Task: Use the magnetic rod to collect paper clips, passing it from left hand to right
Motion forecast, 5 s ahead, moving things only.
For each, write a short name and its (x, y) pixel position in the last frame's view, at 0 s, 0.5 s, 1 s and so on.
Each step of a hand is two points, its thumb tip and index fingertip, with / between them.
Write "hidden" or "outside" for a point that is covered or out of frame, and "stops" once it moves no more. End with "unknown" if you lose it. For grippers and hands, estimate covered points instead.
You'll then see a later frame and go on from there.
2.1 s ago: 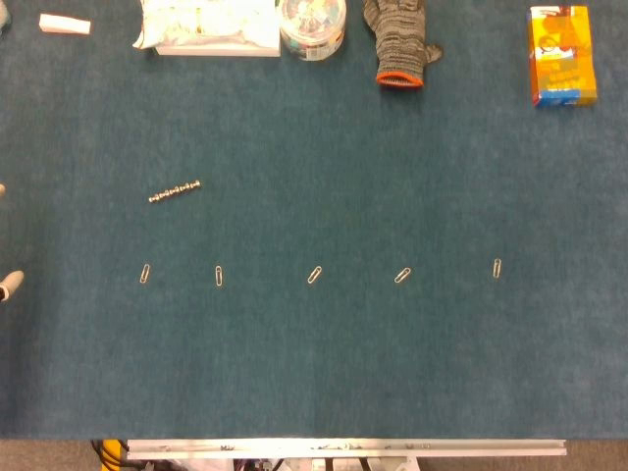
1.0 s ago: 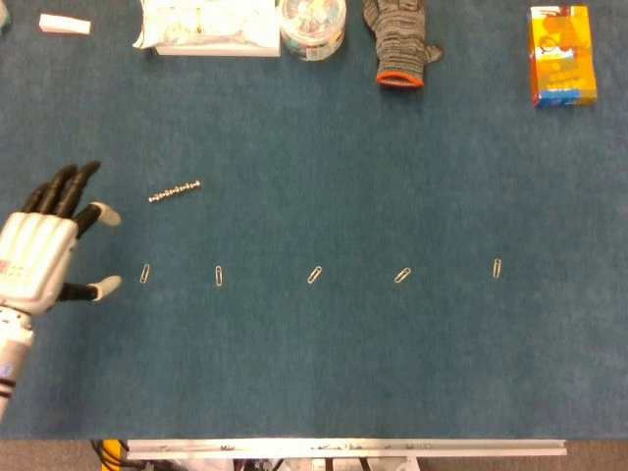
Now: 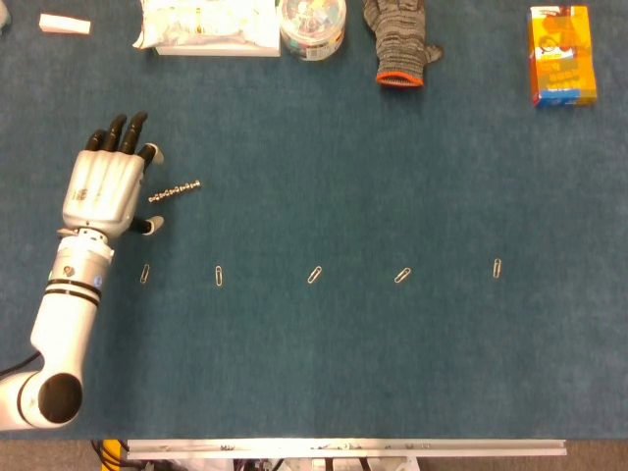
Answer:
left robot hand: (161, 220)/(160, 161) (168, 209)/(165, 151) (164, 206)/(161, 146) (167, 204)/(164, 144) (162, 201)/(158, 142) (159, 196)/(152, 137) (165, 190)/(161, 130) (166, 203)/(164, 144) (160, 195)/(157, 136) (165, 181)/(161, 124) (173, 188)/(172, 142)

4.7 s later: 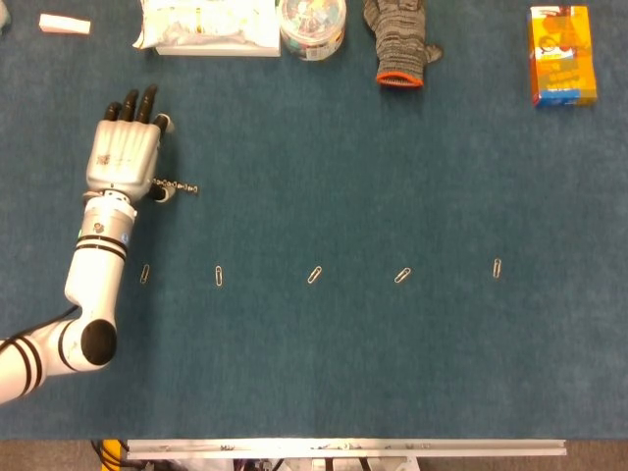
left robot hand: (173, 189)/(171, 131) (173, 188)/(172, 149) (169, 192)/(169, 160) (162, 199)/(164, 169) (156, 200)/(158, 174) (158, 195)/(159, 172) (161, 192)/(160, 172) (159, 191)/(157, 174) (160, 189)/(157, 176) (157, 187)/(155, 178) (155, 188)/(152, 178)

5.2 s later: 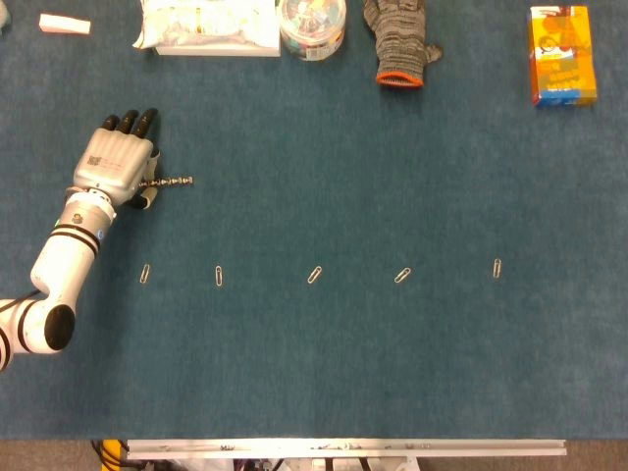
silver beaded magnetic rod: (166, 182) (166, 185) (164, 193) (165, 200) (164, 205) (179, 234) (155, 254) (134, 269) (122, 269) (146, 266) (185, 270)
metal paper clip: (145, 274) (145, 274) (145, 274) (145, 274) (145, 274) (145, 274) (145, 274) (145, 274) (143, 272) (168, 269) (204, 277)
left robot hand: (154, 188)/(149, 179) (152, 192)/(147, 182) (151, 199)/(146, 188) (152, 204)/(147, 195) (152, 210)/(146, 200) (165, 238)/(161, 229) (142, 259)/(137, 249) (123, 275)/(118, 264) (109, 274)/(104, 264) (133, 271)/(129, 261) (173, 275)/(169, 265)

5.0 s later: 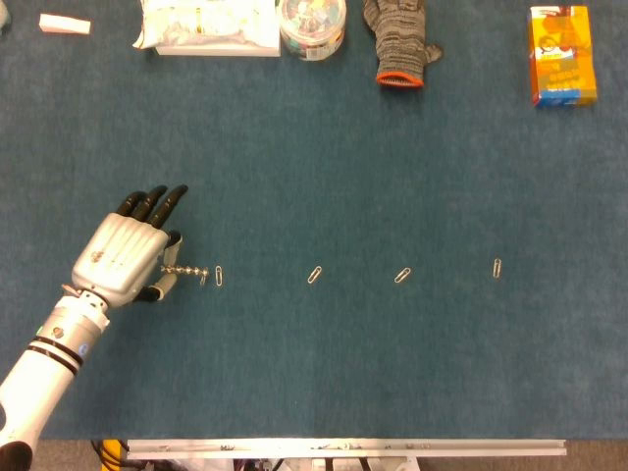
silver beaded magnetic rod: (185, 270) (199, 271) (203, 268) (227, 244) (273, 221) (317, 224) (347, 218) (366, 207) (380, 205) stops
metal paper clip: (204, 277) (217, 277) (219, 275) (243, 252) (287, 231) (328, 234) (356, 229) (374, 219) (382, 227) (382, 232) (382, 233)
metal paper clip: (219, 276) (219, 276) (223, 273) (246, 250) (290, 229) (331, 233) (360, 228) (378, 218) (384, 226) (382, 231) (382, 232)
left robot hand: (173, 275)/(169, 265) (188, 276)/(185, 266) (193, 272)/(189, 262) (217, 248)/(214, 238) (264, 225)/(261, 214) (310, 225)/(307, 215) (341, 220)/(338, 209) (361, 209)/(358, 198) (376, 196)/(389, 168) (356, 211)/(391, 128) (247, 217)/(279, 122)

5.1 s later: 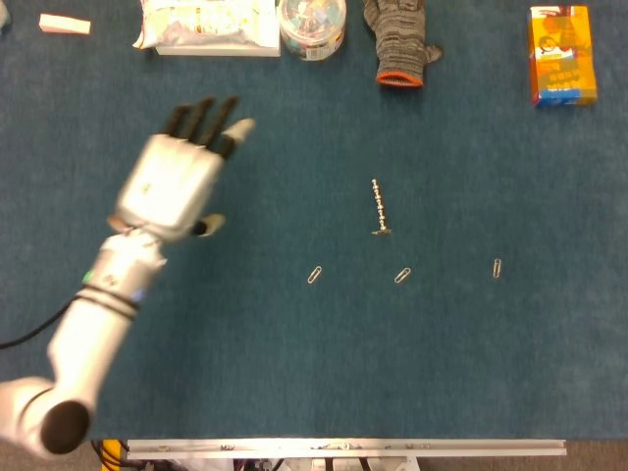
left robot hand: (222, 218)/(251, 123) (116, 241)/(129, 156) (48, 273)/(48, 193) (6, 285)/(0, 205) (1, 288)/(0, 210) outside outside outside outside outside outside
right robot hand: outside outside outside outside (603, 191)/(600, 118) (522, 164)/(491, 116) (458, 160)/(428, 132) (419, 169)/(394, 153) (400, 173)/(382, 167) (390, 180)/(372, 178) (386, 187)/(367, 185)

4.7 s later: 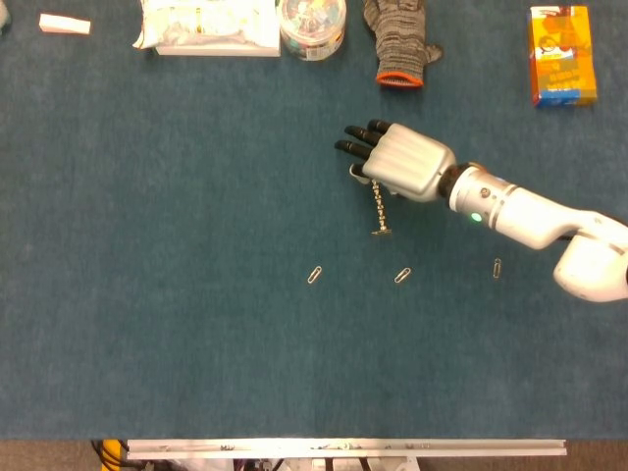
silver beaded magnetic rod: (379, 205) (379, 205) (383, 205) (387, 205) (388, 205) (388, 205) (395, 207) (402, 208) stops
right robot hand: (387, 184)/(367, 183) (386, 189)/(366, 186) (393, 190)/(375, 187) (413, 193)/(397, 190) (410, 192)/(395, 189) (397, 190)/(380, 186) (408, 193)/(393, 189) (420, 194)/(403, 186) (419, 192)/(395, 177) (420, 198)/(397, 180) (420, 201)/(403, 189)

